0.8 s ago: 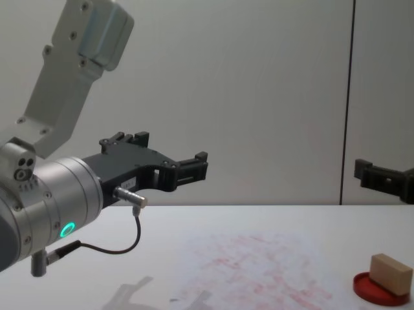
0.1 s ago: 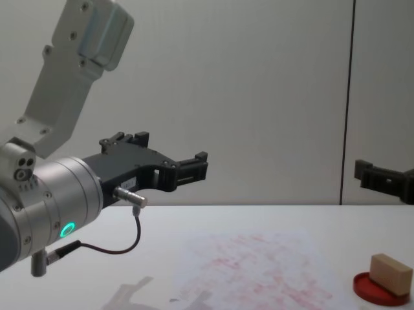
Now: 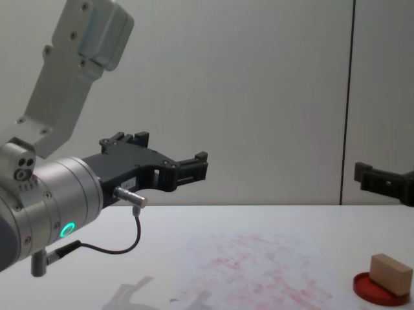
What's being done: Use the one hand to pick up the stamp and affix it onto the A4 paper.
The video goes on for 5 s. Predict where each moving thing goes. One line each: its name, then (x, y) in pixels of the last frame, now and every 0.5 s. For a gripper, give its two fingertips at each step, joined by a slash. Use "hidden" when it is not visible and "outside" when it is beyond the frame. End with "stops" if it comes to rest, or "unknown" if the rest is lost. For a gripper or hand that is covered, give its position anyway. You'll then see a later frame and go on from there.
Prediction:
wooden block stamp: (391, 274) (391, 274) (391, 274) (391, 274) (387, 274) (367, 270) (347, 267) (335, 277) (328, 297) (327, 298) (341, 287)
right gripper: (360, 171)/(413, 161) (358, 211)/(413, 199) (363, 252)/(413, 238) (369, 263)/(406, 252) (371, 271)/(395, 263) (354, 266)/(375, 258) (338, 262)/(355, 254) (327, 271)/(342, 263) (320, 291)/(334, 282) (320, 292)/(334, 283) (333, 282)/(347, 273)

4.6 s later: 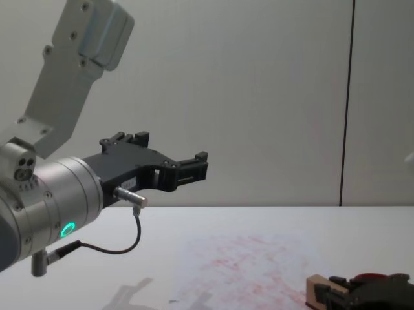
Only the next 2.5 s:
wooden block stamp: (327, 298) (344, 284) (361, 271) (378, 258) (382, 263) (386, 268)
right gripper: (320, 293)/(334, 284) (336, 279)/(351, 271) (353, 265)/(367, 258) (370, 252)/(384, 245) (367, 251)/(393, 240) (364, 249)/(401, 236)

